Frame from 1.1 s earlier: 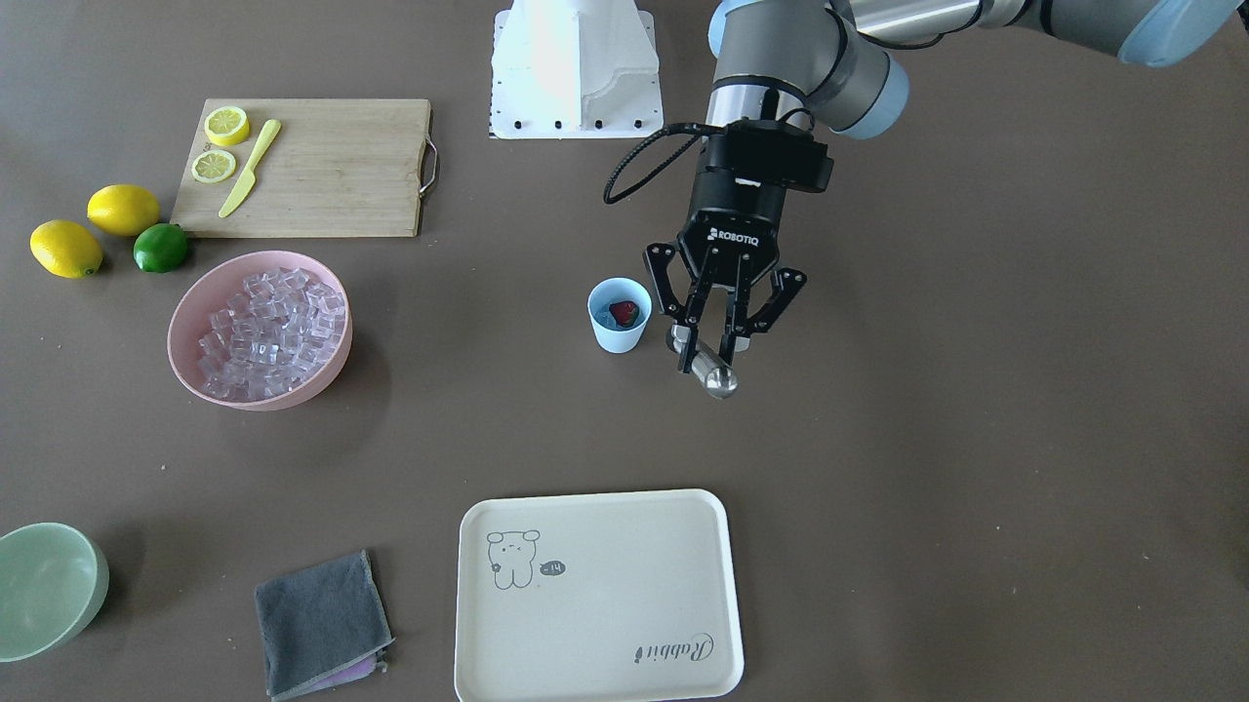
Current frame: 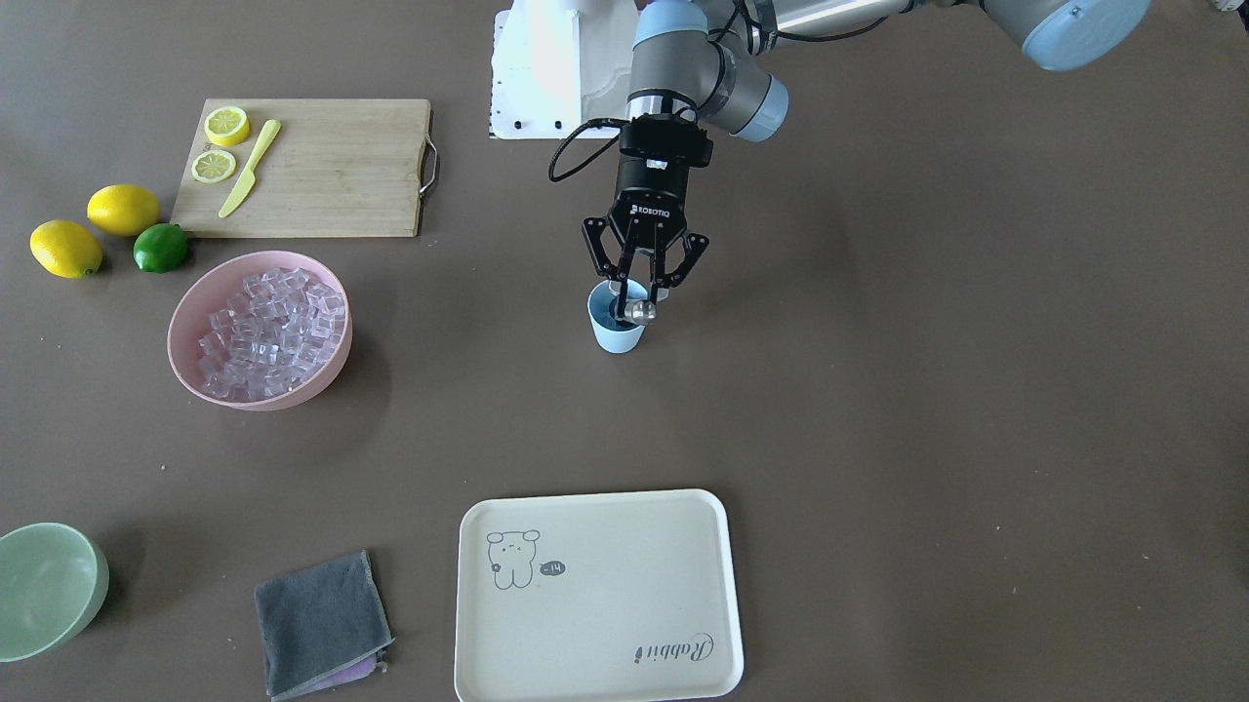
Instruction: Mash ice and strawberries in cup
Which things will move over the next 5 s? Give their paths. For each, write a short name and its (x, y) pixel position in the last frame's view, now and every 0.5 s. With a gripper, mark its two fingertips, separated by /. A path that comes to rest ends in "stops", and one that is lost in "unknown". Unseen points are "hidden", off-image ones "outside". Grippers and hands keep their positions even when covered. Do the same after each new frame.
steel muddler with black tip: (632, 312) (633, 311) (634, 310) (631, 306) (733, 323) (876, 350) (1056, 359) (1118, 356) (1128, 349) stops
robot's left gripper: (646, 322)/(622, 319) (642, 312)/(616, 308) (648, 315)/(623, 311) (648, 327)/(624, 323) (659, 311)/(633, 304) (854, 372)/(833, 367) (1089, 390)/(1070, 389) (1139, 371)/(1119, 370) (1176, 372)/(1121, 371) outside outside

